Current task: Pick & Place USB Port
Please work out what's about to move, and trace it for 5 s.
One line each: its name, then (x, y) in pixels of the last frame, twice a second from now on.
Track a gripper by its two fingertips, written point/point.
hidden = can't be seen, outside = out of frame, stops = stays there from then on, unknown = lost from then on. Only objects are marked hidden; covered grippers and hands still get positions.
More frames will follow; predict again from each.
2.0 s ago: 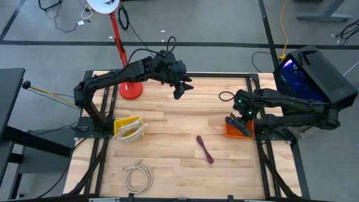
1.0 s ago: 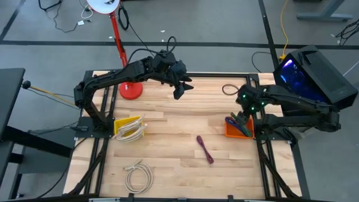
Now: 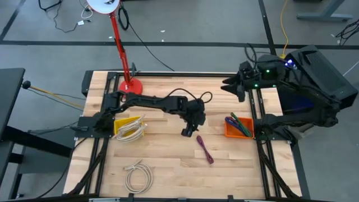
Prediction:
purple bundled cable: (205, 149) (205, 149) (206, 151) (207, 150) (208, 148) (205, 131) (197, 88) (202, 57) (212, 70) (212, 64) (214, 62)
robot's left gripper: (201, 125)/(199, 132) (198, 133)/(195, 139) (201, 136)/(198, 142) (202, 138)/(199, 145) (200, 144)/(199, 145) (200, 123)/(200, 123) (182, 88)/(182, 88) (190, 63)/(190, 63) (201, 78)/(201, 79) (201, 68)/(201, 68) (201, 68)/(201, 68)
robot's right gripper: (222, 87)/(223, 82) (213, 87)/(214, 82) (213, 88)/(214, 82) (213, 88)/(214, 83) (213, 88)/(214, 83) (214, 88)/(215, 82) (216, 87)/(219, 81) (213, 79)/(216, 73) (212, 70)/(215, 64) (213, 73)/(216, 67) (215, 68)/(218, 62)

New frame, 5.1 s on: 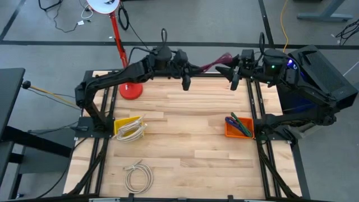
purple bundled cable: (215, 63) (218, 69) (218, 70) (230, 89) (237, 107) (236, 118) (236, 121) stops
robot's left gripper: (202, 70)/(202, 70) (204, 74)/(205, 75) (205, 74)/(206, 78) (198, 68)/(200, 74) (197, 70)/(200, 75) (195, 72)/(198, 78) stops
robot's right gripper: (215, 67)/(218, 61) (217, 65)/(217, 64) (217, 65)/(217, 64) (224, 78)/(224, 78) (238, 100)/(238, 99) (230, 114)/(230, 114) (236, 114)/(236, 113) (233, 118)/(234, 118) (233, 117)/(233, 116) (233, 118)/(234, 116) (237, 118)/(239, 115)

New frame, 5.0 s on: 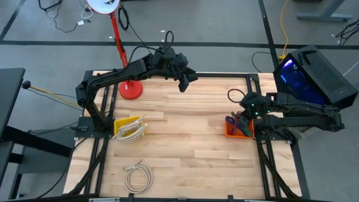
white coiled cable: (138, 177) (138, 177) (138, 177) (138, 177) (138, 177) (138, 177) (138, 177) (139, 177) (144, 176) (150, 175) (158, 167)
robot's left gripper: (195, 73)/(197, 78) (195, 73)/(197, 78) (195, 73)/(197, 78) (193, 79)/(195, 85) (161, 111)/(161, 118) (145, 138)/(144, 145) (148, 161)/(148, 169) (144, 169)/(142, 176) (150, 165)/(147, 172) (151, 170)/(151, 171) (162, 159)/(162, 159)
robot's right gripper: (237, 118)/(239, 115) (238, 120)/(241, 116) (238, 118)/(241, 114) (241, 103)/(245, 98) (233, 89)/(237, 85) (229, 94)/(232, 90) (228, 98)/(230, 93) stops

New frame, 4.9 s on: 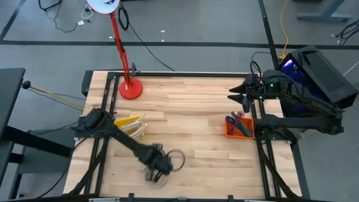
white coiled cable: (155, 173) (167, 141) (168, 118) (146, 108) (127, 110) (124, 126) (125, 129) stops
robot's left gripper: (158, 164)/(158, 164) (173, 138)/(173, 138) (164, 106)/(164, 107) (141, 97)/(141, 97) (119, 102)/(119, 102) (115, 122)/(115, 122) (113, 125)/(114, 125) (116, 126)/(116, 126) (117, 129)/(117, 129) (118, 125)/(119, 125) (118, 126)/(120, 126)

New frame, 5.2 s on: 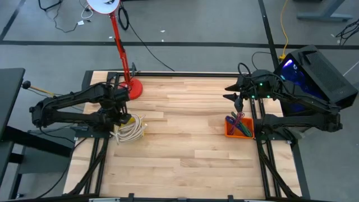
robot's left gripper: (119, 126)/(120, 126) (116, 114)/(118, 115) (136, 88)/(136, 89) (131, 88)/(131, 89) (121, 98)/(121, 98) (125, 106)/(125, 106) (138, 114)/(138, 114) (139, 108)/(139, 109) (139, 110)/(139, 110) (139, 116)/(138, 117) (139, 116)/(139, 117)
robot's right gripper: (223, 96)/(225, 90) (223, 96)/(225, 90) (221, 91)/(220, 84) (243, 103)/(237, 96) (245, 106)/(241, 101) (230, 119)/(227, 115) (225, 123)/(223, 120) (224, 123)/(222, 120) (227, 129)/(223, 125) stops

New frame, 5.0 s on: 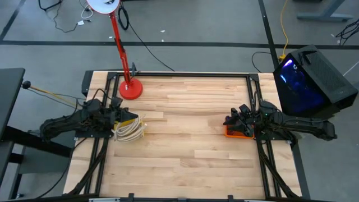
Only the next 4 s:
robot's right gripper: (226, 129)/(223, 124) (239, 133)/(233, 128) (243, 140)/(236, 135) stops

